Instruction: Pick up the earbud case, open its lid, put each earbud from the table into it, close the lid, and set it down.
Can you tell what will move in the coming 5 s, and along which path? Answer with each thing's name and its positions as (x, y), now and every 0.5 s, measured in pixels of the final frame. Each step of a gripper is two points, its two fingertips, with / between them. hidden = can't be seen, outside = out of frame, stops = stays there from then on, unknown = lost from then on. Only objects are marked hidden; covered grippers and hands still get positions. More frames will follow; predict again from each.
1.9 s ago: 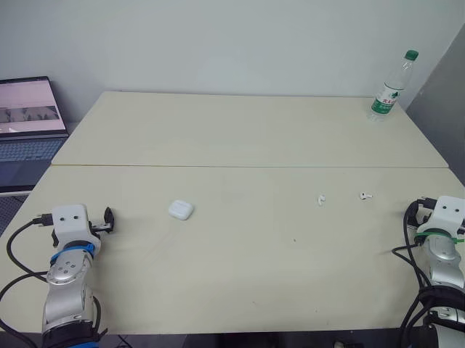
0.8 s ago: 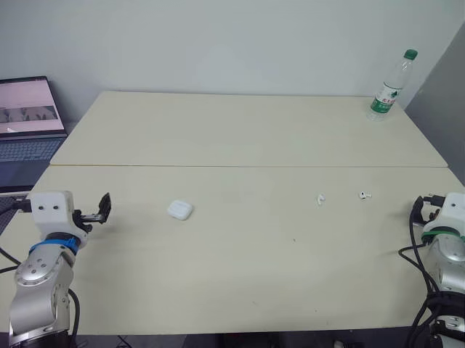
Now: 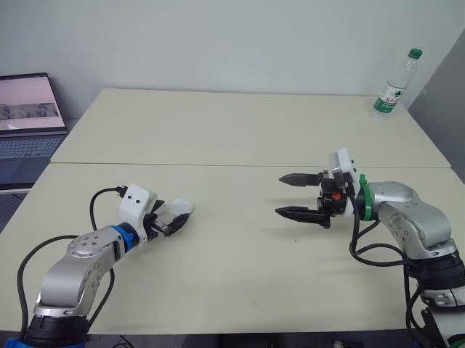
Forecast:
white earbud case: (181, 208) (181, 208) (182, 202) (214, 178) (230, 168) (231, 167) (235, 165) (245, 163) (241, 176) (237, 177) (233, 178)
left gripper: (190, 214)/(165, 201) (195, 214)/(172, 202) (193, 207)/(174, 196) (222, 189)/(213, 166) (235, 181)/(231, 152) (236, 180)/(233, 151) (234, 180)/(230, 149) (224, 185)/(217, 147) (219, 194)/(217, 171) (223, 191)/(221, 171) (227, 188)/(225, 172)
right gripper: (275, 210)/(278, 179) (267, 213)/(268, 181) (270, 210)/(272, 179) (237, 198)/(243, 173) (217, 191)/(225, 169) (215, 183)/(223, 169) (220, 175)/(228, 168) (232, 172)/(240, 165) (232, 186)/(238, 173) (229, 187)/(236, 174) (226, 187)/(233, 174)

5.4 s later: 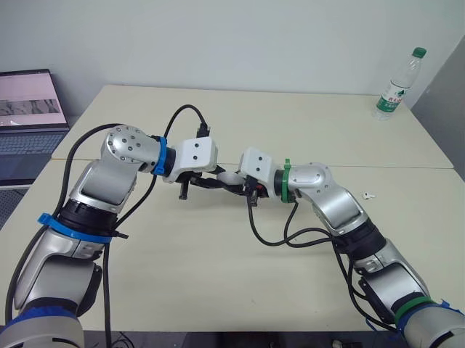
white earbud case: (230, 178) (232, 173) (234, 162) (236, 158) (243, 163) (248, 167) (248, 166) (231, 162) (215, 154) (213, 149) (213, 149)
left gripper: (230, 185)/(228, 172) (232, 181)/(229, 169) (236, 170)/(230, 161) (242, 166)/(232, 159) (248, 172)/(239, 164) (253, 176)/(244, 168) (254, 176)/(245, 168) (239, 172)/(228, 166) (225, 163)/(213, 159) (223, 158)/(211, 154) (224, 158)/(211, 154)
right gripper: (223, 187)/(230, 175) (233, 187)/(241, 167) (252, 182)/(261, 148) (256, 173)/(265, 136) (253, 171)/(262, 135) (251, 170)/(258, 134) (251, 161)/(260, 128) (285, 175)/(302, 155) (309, 192)/(333, 182) (314, 198)/(336, 192) (319, 203)/(330, 197)

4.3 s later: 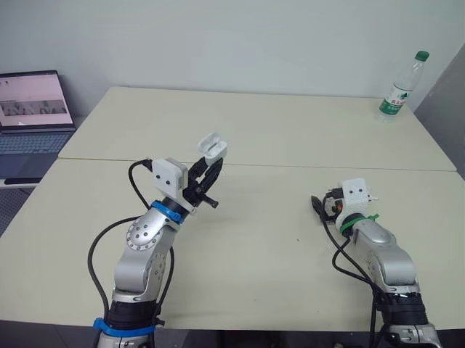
white earbud case: (213, 149) (213, 149) (214, 149) (214, 156) (217, 161) (219, 161) (218, 161) (218, 160) (224, 151) (233, 143) (236, 142)
white earbud: hidden hidden hidden (387, 228) (408, 245) (412, 248) (411, 248) (379, 231) (266, 162) (231, 131) (232, 129)
left gripper: (223, 157)/(211, 154) (223, 158)/(211, 154) (224, 159)/(211, 154) (224, 165)/(212, 161) (226, 169)/(214, 165) (228, 169)/(216, 165) (227, 169)/(215, 165) (228, 168)/(216, 164) (233, 160)/(221, 156) (242, 153)/(230, 148) (246, 152)/(234, 147)
right gripper: (312, 196)/(338, 190) (317, 201)/(332, 195) (323, 207)/(327, 200) (382, 234)/(383, 224) (405, 252)/(403, 239) (406, 254)/(405, 238) (406, 254)/(407, 241) (375, 236)/(377, 227) (260, 166)/(267, 158) (224, 133)/(233, 128) (224, 132)/(233, 126)

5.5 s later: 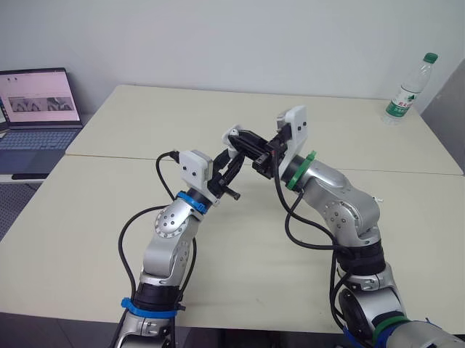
white earbud case: (235, 141) (233, 141) (233, 141) (232, 141) (225, 149) (226, 150) (226, 151) (225, 153) (226, 154) (226, 156) (229, 158)
white earbud: (234, 134) (235, 137) (232, 139) (230, 142) (222, 152) (224, 154) (223, 155) (223, 156) (224, 158) (224, 159) (227, 162)
white earbud: (376, 200) (376, 200) (376, 200) (376, 200) (377, 201) (375, 199) (377, 199) (378, 199) (378, 199) (380, 204) (405, 236)
left gripper: (245, 151)/(232, 146) (243, 151)/(231, 146) (243, 151)/(230, 146) (242, 151)/(230, 146) (234, 158)/(222, 154) (235, 159)/(223, 155) (235, 161)/(223, 156) (235, 163)/(222, 158) (235, 164)/(223, 159) (235, 166)/(223, 161) (238, 167)/(226, 163)
right gripper: (227, 136)/(236, 130) (228, 139)/(237, 133) (225, 141)/(234, 135) (225, 141)/(234, 135) (279, 142)/(293, 125) (352, 186)/(368, 173) (364, 196)/(374, 182) (373, 204)/(378, 190) (369, 206)/(374, 193) (373, 208)/(376, 201) (400, 241)/(402, 232)

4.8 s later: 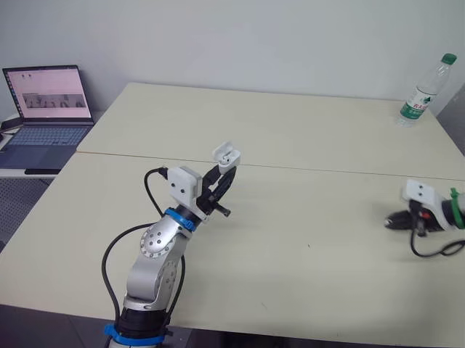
white earbud case: (227, 157) (232, 159) (231, 161) (230, 163) (229, 163) (227, 162) (227, 159) (238, 155) (242, 155) stops
white earbud: (225, 161) (230, 163) (229, 165) (228, 166) (226, 166) (225, 166) (225, 162) (235, 159) (240, 158) stops
white earbud: (389, 222) (429, 258) (431, 259) (432, 260) (431, 260) (428, 259) (295, 183) (249, 141) (251, 140) stops
left gripper: (236, 167)/(224, 162) (241, 168)/(229, 164) (240, 170)/(228, 166) (239, 172)/(226, 167) (238, 172)/(225, 168) (236, 171)/(224, 167) (236, 168)/(224, 164) (246, 165)/(234, 160) (251, 165)/(239, 159) stops
right gripper: (384, 226)/(387, 217) (424, 263)/(425, 254) (426, 265)/(427, 254) (428, 266)/(429, 253) (427, 266)/(429, 253) (425, 265)/(427, 255) (288, 189)/(295, 178) (242, 146)/(252, 136) (244, 144)/(254, 136) (246, 145)/(256, 137) (247, 146)/(256, 138)

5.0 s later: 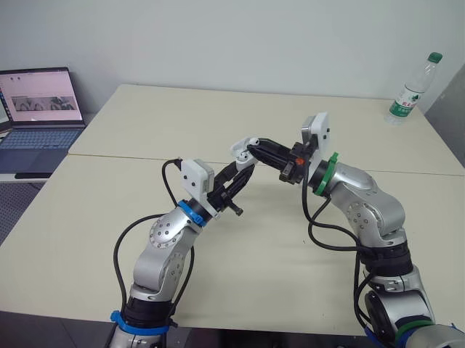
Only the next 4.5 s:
white earbud case: (244, 154) (243, 153) (246, 155) (251, 159) (261, 168) (265, 179) (267, 191) (273, 203) (263, 209) (262, 210)
white earbud: (254, 143) (252, 146) (253, 151) (254, 154) hidden hidden hidden hidden hidden hidden
left gripper: (254, 165)/(242, 159) (254, 164)/(241, 158) (255, 166)/(243, 160) (259, 170)/(247, 163) (266, 176)/(255, 169) (270, 186)/(261, 179) (272, 197)/(265, 192) (279, 209)/(275, 206) (257, 204)/(248, 203) (185, 194)/(158, 178)
right gripper: (247, 146)/(256, 138) (247, 149)/(254, 141) (265, 138)/(269, 133) (272, 136)/(274, 133) (263, 149)/(264, 145) (269, 169)/(270, 157) (285, 193)/(285, 169) (298, 214)/(299, 179) (296, 206)/(302, 175) (305, 205)/(312, 174)

